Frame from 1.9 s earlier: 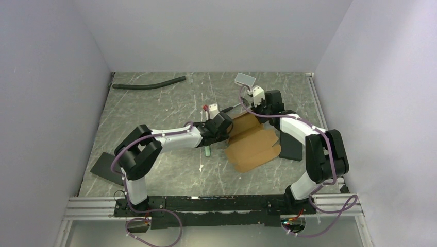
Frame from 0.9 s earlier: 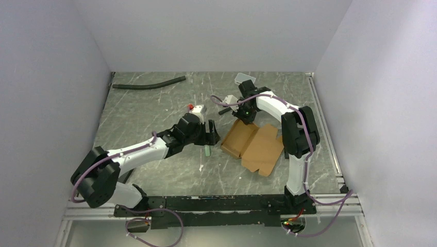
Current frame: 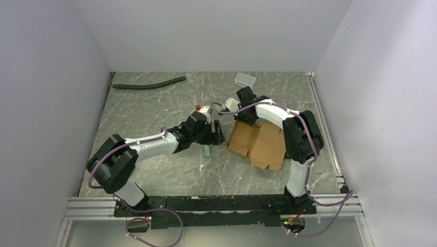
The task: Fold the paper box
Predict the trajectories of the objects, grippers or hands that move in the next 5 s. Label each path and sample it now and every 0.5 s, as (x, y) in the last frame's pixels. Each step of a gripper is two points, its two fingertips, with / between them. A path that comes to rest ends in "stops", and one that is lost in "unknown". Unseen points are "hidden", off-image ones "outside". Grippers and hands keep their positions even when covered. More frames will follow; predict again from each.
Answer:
brown cardboard box: (257, 143) (258, 143) (262, 143) (264, 143) (265, 143) (264, 142) (261, 139) (255, 137) (252, 133) (251, 129) (252, 127)
robot's left gripper: (211, 139)/(225, 139) (210, 135)/(224, 137) (217, 125)/(226, 138) (251, 143)/(248, 160) (246, 154)/(242, 165) (240, 156)/(239, 159) (237, 156)/(237, 156) (238, 157)/(238, 157) (239, 156)/(239, 156) (241, 154)/(242, 155) (234, 139)/(241, 148)
robot's right gripper: (250, 123)/(250, 122) (245, 130)/(252, 117) (248, 127)/(257, 113) (245, 129)/(254, 119) (241, 127)/(248, 119) (240, 127)/(248, 119) (240, 129)/(250, 118) (260, 108)/(274, 97) (267, 120)/(280, 120) (264, 123)/(264, 123) (265, 122)/(265, 122)

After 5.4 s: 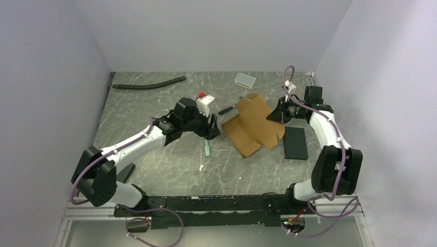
brown cardboard box: (253, 126) (269, 115) (271, 115) (258, 122) (254, 124) (248, 126) (243, 127) (237, 126) (230, 127) stops
small pale green tube: (208, 149) (208, 149) (208, 149) (207, 149) (205, 146) (223, 132) (231, 130) (229, 140) (227, 141) stops
robot's left gripper: (211, 128)/(220, 133) (212, 134)/(225, 136) (202, 136)/(217, 139) (200, 151)/(210, 152) (205, 149)/(206, 149) (221, 134)/(223, 135) (226, 131)/(233, 134) (195, 125)/(212, 130) (193, 123)/(208, 130) (199, 121)/(205, 125) (200, 123)/(200, 123)
robot's right gripper: (267, 117)/(267, 117) (284, 110)/(284, 110) (285, 110)/(286, 110) (271, 115)/(271, 115) (264, 117)/(264, 117) (253, 118)/(253, 118) (251, 117)/(252, 117) (243, 111)/(243, 111) (229, 117)/(229, 117) (229, 117)/(229, 116) (238, 116)/(242, 104)

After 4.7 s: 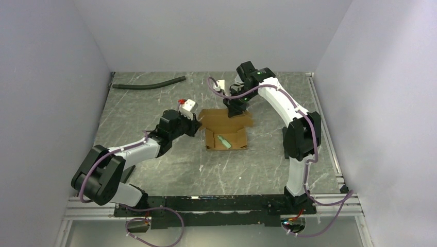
brown cardboard box: (226, 128) (227, 126) (225, 124) (223, 121) (223, 121) (222, 120) (221, 121) (219, 121) (221, 121) (223, 119) (225, 119)
robot's right gripper: (229, 117)/(229, 114) (249, 117)/(260, 104) (252, 124)/(265, 118) (239, 126)/(251, 120) (235, 120)/(244, 112) (237, 121)/(238, 119) (238, 119)/(238, 119) (236, 124)/(240, 120) (236, 125)/(245, 114) (248, 117)/(256, 106) (240, 106)/(244, 98)

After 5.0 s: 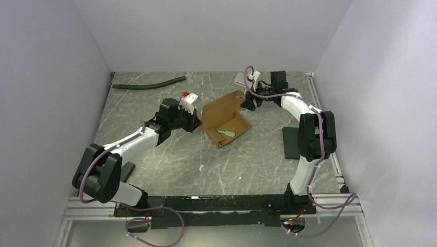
small pale green tube: (227, 133) (227, 134) (227, 135) (227, 135) (226, 136) (222, 135) (219, 135) (218, 134) (218, 134) (217, 134) (214, 134)
robot's left gripper: (202, 123)/(202, 123) (202, 123)/(202, 123) (186, 122)/(199, 122) (198, 140)/(212, 138) (203, 138)/(211, 136) (204, 139)/(204, 139) (199, 137)/(207, 138) (191, 131)/(206, 132) (198, 131)/(209, 132) (202, 133)/(203, 133) (201, 132)/(201, 132)
robot's right gripper: (240, 106)/(245, 98) (243, 106)/(243, 106) (246, 109)/(246, 109) (245, 109)/(246, 109) (246, 109)/(246, 109) (244, 110)/(244, 110) stops

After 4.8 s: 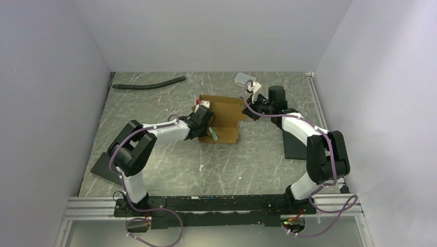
robot's left gripper: (201, 132)/(201, 132) (199, 133)/(202, 134) (197, 127)/(206, 128) (188, 127)/(198, 127) (198, 130)/(210, 131) (199, 134)/(199, 134) (198, 134)/(201, 135) (197, 132)/(203, 133) (191, 123)/(200, 123) (172, 111)/(176, 110) (191, 110)/(192, 109)

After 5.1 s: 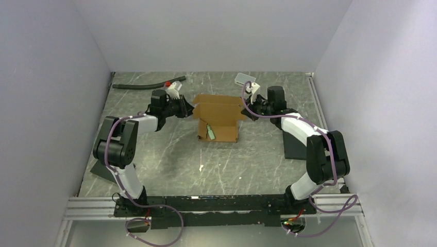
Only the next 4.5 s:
small pale green tube: (211, 132) (210, 132) (206, 128) (211, 128) (211, 128) (208, 127) stops
robot's left gripper: (196, 111)/(197, 111) (199, 113)/(201, 114) (201, 117)/(203, 118) (197, 117)/(200, 118) (177, 104)/(188, 106) (190, 97)/(199, 108) (185, 99)/(198, 107) (185, 125)/(199, 127) (191, 120)/(202, 122) (196, 121)/(196, 121)

